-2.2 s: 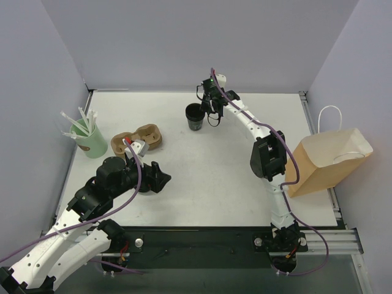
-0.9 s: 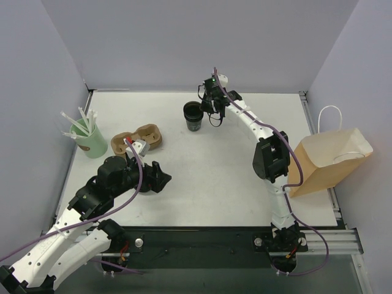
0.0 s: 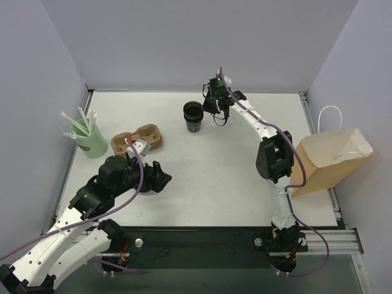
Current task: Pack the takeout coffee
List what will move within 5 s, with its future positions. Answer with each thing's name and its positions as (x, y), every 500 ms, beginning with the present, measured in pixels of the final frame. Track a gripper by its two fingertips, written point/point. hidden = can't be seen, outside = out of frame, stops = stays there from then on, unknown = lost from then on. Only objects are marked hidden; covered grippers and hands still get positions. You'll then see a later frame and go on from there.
translucent dark cup: (193, 114) (194, 116) (194, 117) (194, 117) (194, 116) (194, 117) (196, 116) (198, 112) (200, 102) (200, 126) (201, 164)
stack of dark cups: (194, 119) (194, 119) (194, 119) (194, 119) (194, 118) (194, 118) (196, 119) (199, 119) stops
robot's right gripper: (204, 110)/(205, 110) (204, 110)/(206, 110) (202, 108)/(207, 110) (203, 112)/(207, 113) (204, 112)/(205, 113) (204, 113)/(205, 113) (205, 109)/(206, 109) (207, 107)/(209, 107) (209, 96)/(211, 97) (214, 100)/(215, 101) (212, 158)/(213, 159)

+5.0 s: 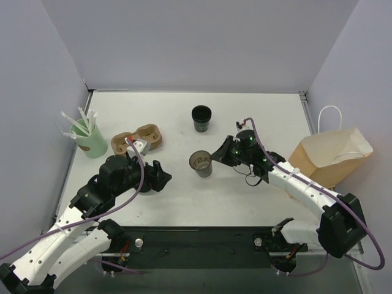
translucent dark cup: (201, 164) (205, 177) (209, 176) stops
black cup lid: hidden hidden (146, 175) (146, 175) (146, 175) (146, 175) (146, 174) (146, 172) (145, 170) (163, 166) (182, 170)
robot's left gripper: (154, 168)/(171, 175) (147, 167)/(166, 172) (123, 172)/(139, 169) (128, 174)/(138, 172) (132, 175)/(141, 174) (133, 172)/(137, 171) (133, 172)/(137, 171) (134, 172)/(136, 172) (132, 170)/(134, 170) (153, 160)/(155, 160) (180, 175)/(181, 175)
robot's right gripper: (212, 156)/(213, 156) (216, 169)/(219, 170) (226, 168)/(233, 170) (229, 174)/(236, 174) (225, 176)/(233, 176) (224, 175)/(232, 174) (222, 174)/(230, 173) (222, 173)/(230, 173) (221, 173)/(229, 173) (196, 171)/(203, 168) (203, 173)/(210, 165)

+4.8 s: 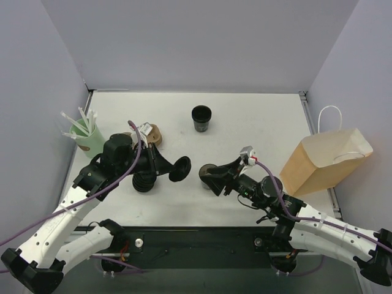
black cup lid: (180, 169) (185, 172) (186, 172) (185, 171) (185, 169) (184, 169) (184, 170) (183, 171) (197, 162) (216, 152) (212, 164)
robot's left gripper: (173, 168)/(175, 167) (184, 177)/(185, 177) (185, 172)/(186, 171) (186, 174)/(186, 173) (186, 172)/(186, 171) (186, 172)/(187, 172) (186, 173)/(186, 172) (186, 174)/(186, 174) (185, 175)/(187, 172) (172, 169)/(184, 166) (139, 166)/(159, 168)
robot's right gripper: (202, 175)/(208, 168) (197, 175)/(202, 165) (186, 176)/(191, 168) (197, 169)/(203, 161) (192, 170)/(198, 163) (191, 171)/(195, 164) (191, 171)/(195, 164) (192, 167)/(193, 165) (194, 165)/(196, 163) (229, 150)/(231, 150) (227, 168)/(230, 167)

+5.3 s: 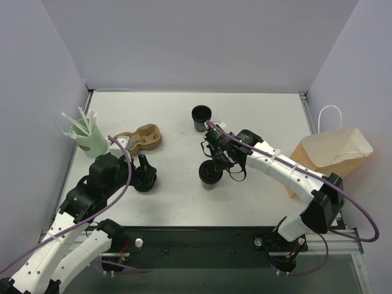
robot's left gripper: (135, 167)/(155, 169) (135, 167)/(155, 169) (135, 167)/(155, 169) (135, 167)/(155, 169) (135, 167)/(155, 169) (135, 167)/(155, 169) (136, 167)/(156, 169) (140, 168)/(158, 171) (172, 158)/(187, 160) (190, 163)/(204, 165) (195, 169)/(206, 171)
robot's right gripper: (218, 168)/(221, 167) (219, 168)/(221, 168) (216, 167)/(218, 167) (216, 168)/(219, 167) (217, 169)/(219, 169) (218, 170)/(221, 169) (218, 170)/(221, 169) (214, 170)/(222, 168) (221, 170)/(232, 169) (216, 167)/(226, 167) (213, 171)/(220, 171)

